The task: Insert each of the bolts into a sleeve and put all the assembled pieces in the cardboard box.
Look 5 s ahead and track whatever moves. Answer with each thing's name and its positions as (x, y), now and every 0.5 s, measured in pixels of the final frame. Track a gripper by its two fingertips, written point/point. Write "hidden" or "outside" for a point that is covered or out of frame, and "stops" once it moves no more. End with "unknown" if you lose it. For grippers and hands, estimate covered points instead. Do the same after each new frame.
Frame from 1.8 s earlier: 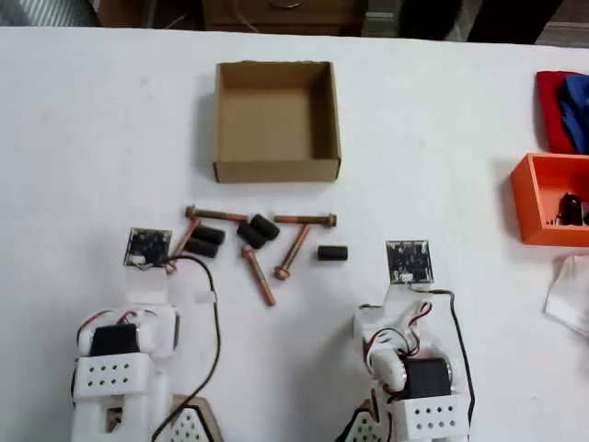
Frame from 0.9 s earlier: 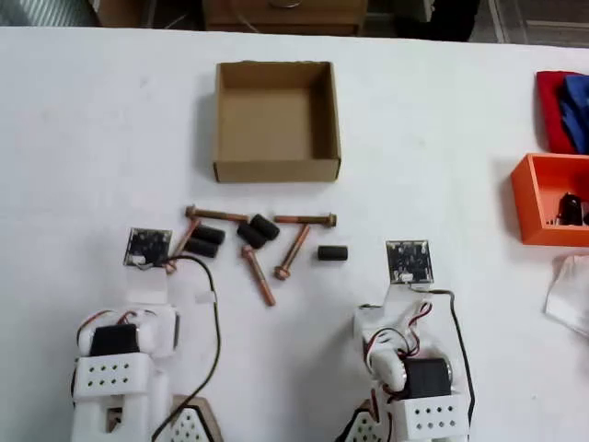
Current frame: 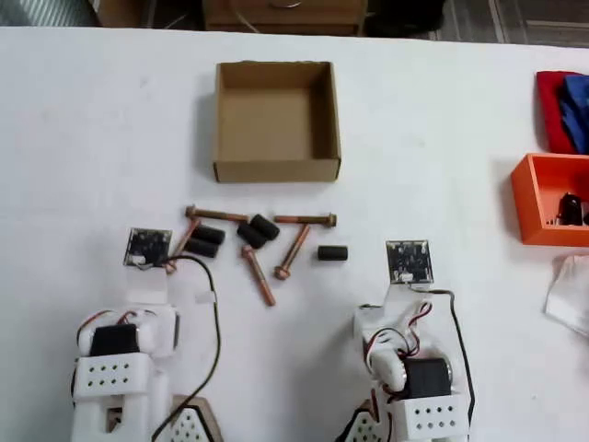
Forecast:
right gripper: (370, 308)/(379, 308) (367, 286)/(375, 286) (360, 256)/(372, 252) (372, 232)/(385, 230) (395, 206)/(418, 203) (419, 181)/(452, 176) (426, 171)/(465, 164) (364, 225)/(399, 211) (327, 259)/(358, 240) (326, 261)/(355, 242) (329, 263)/(355, 245)

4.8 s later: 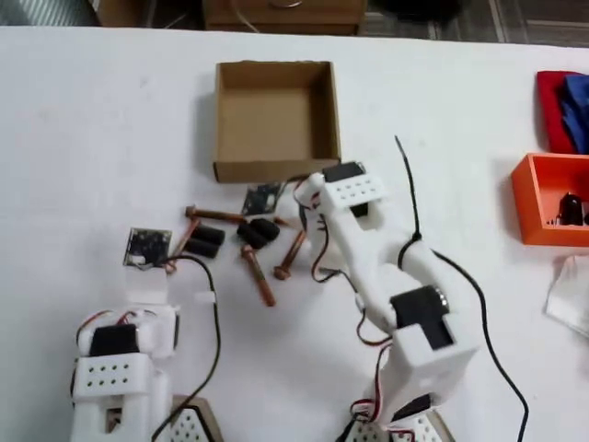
left gripper: (147, 330)/(155, 330) (147, 330)/(155, 330) (147, 330)/(155, 330) (147, 330)/(155, 330) (147, 330)/(155, 330) (147, 330)/(155, 330) (147, 330)/(155, 330) (138, 323)/(145, 323) (114, 307)/(122, 307) (90, 290)/(98, 290) (60, 188)/(74, 186)
right gripper: (325, 262)/(352, 242) (336, 265)/(358, 249) (347, 269)/(364, 256) (352, 272)/(366, 260) (349, 271)/(364, 259) (359, 268)/(374, 257) (373, 255)/(389, 247) (358, 245)/(374, 239) stops

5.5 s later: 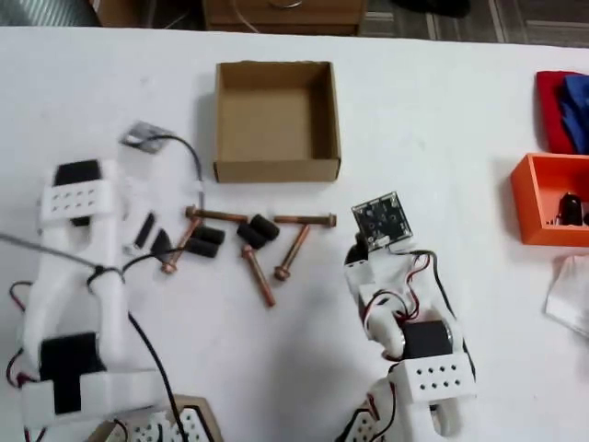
copper flange bolt: (181, 246) (181, 246) (169, 242) (157, 238) (144, 239) (133, 246) (131, 244) stops
left gripper: (138, 238)/(168, 261) (155, 251)/(181, 274) (143, 245)/(161, 264) (131, 238)/(141, 255) (118, 238)/(123, 253) (104, 249)/(109, 262) (70, 236)/(81, 255) (69, 224)/(90, 239) (94, 226)/(129, 224) (119, 254)/(147, 239) (127, 266)/(145, 249)

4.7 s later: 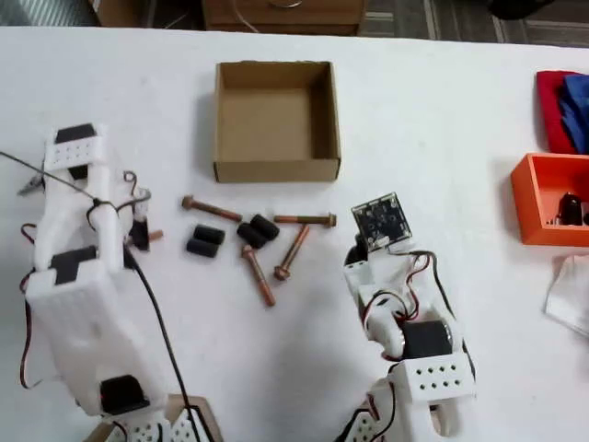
copper flange bolt: (130, 243) (128, 238) (126, 231) (124, 227) (124, 227) (127, 227) (135, 227) (141, 220) (147, 207) (153, 194) (147, 171)
left gripper: (128, 267)/(146, 250) (127, 265)/(145, 249) (113, 252)/(139, 239) (95, 234)/(131, 222) (105, 234)/(131, 219) (123, 237)/(136, 225) (131, 232)/(144, 229) (137, 222)/(150, 223) (142, 209)/(153, 212) (146, 195)/(157, 200) (140, 174)/(152, 177)

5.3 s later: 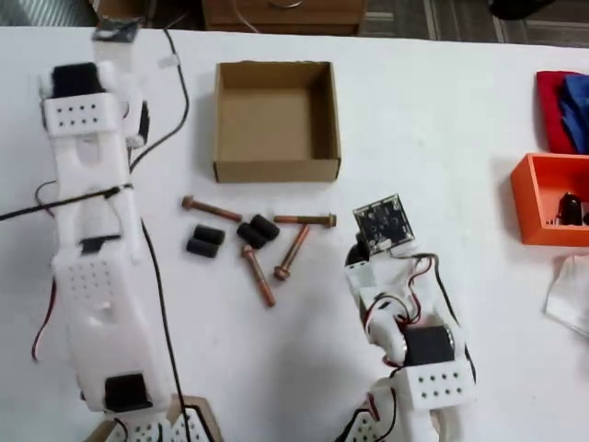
black cylindrical sleeve: (364, 239) (368, 234) (315, 201) (315, 201) (315, 201) hidden hidden hidden hidden hidden hidden
copper flange bolt: (135, 144) (144, 155) (158, 122) (261, 129) (302, 130) (308, 137) (314, 143) (319, 162) (323, 174) (323, 181) (326, 189)
left gripper: (130, 144)/(143, 145) (137, 154)/(154, 155) (147, 114)/(170, 111) (252, 123)/(276, 127) (294, 125)/(316, 131) (300, 131)/(321, 139) (306, 138)/(327, 147) (311, 157)/(331, 167) (314, 168)/(334, 179) (313, 174)/(334, 186) (308, 174)/(333, 196)
right gripper: (356, 244)/(374, 238) (358, 239)/(378, 233) (303, 204)/(325, 194) (302, 204)/(325, 195) (303, 204)/(325, 195) (303, 204)/(325, 195) (303, 204)/(325, 195) (315, 204)/(336, 194) (318, 205)/(339, 193) stops

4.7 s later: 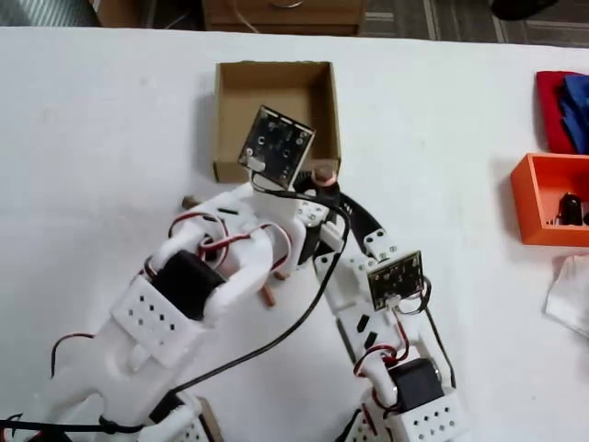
black cylindrical sleeve: hidden hidden (330, 204) (331, 212) (335, 223) (334, 188) (328, 127) hidden hidden hidden hidden
copper flange bolt: (323, 182) (328, 193) (331, 200) (332, 209) (336, 223) (334, 186) (328, 127) (314, 132) (308, 138) stops
left gripper: (312, 175)/(333, 188) (305, 173)/(333, 202) (288, 167)/(318, 202) (201, 177)/(226, 196) (98, 234)/(118, 234) (95, 283)/(112, 283) (101, 301)/(119, 301) stops
right gripper: (318, 205)/(340, 193) (318, 207)/(341, 195) (318, 209)/(342, 197) (319, 214)/(342, 205) (322, 220)/(346, 215) (321, 184)/(345, 179) (318, 132)/(338, 125) (305, 129)/(324, 125) (301, 135)/(319, 131) (300, 140)/(320, 136) (299, 141)/(322, 137)

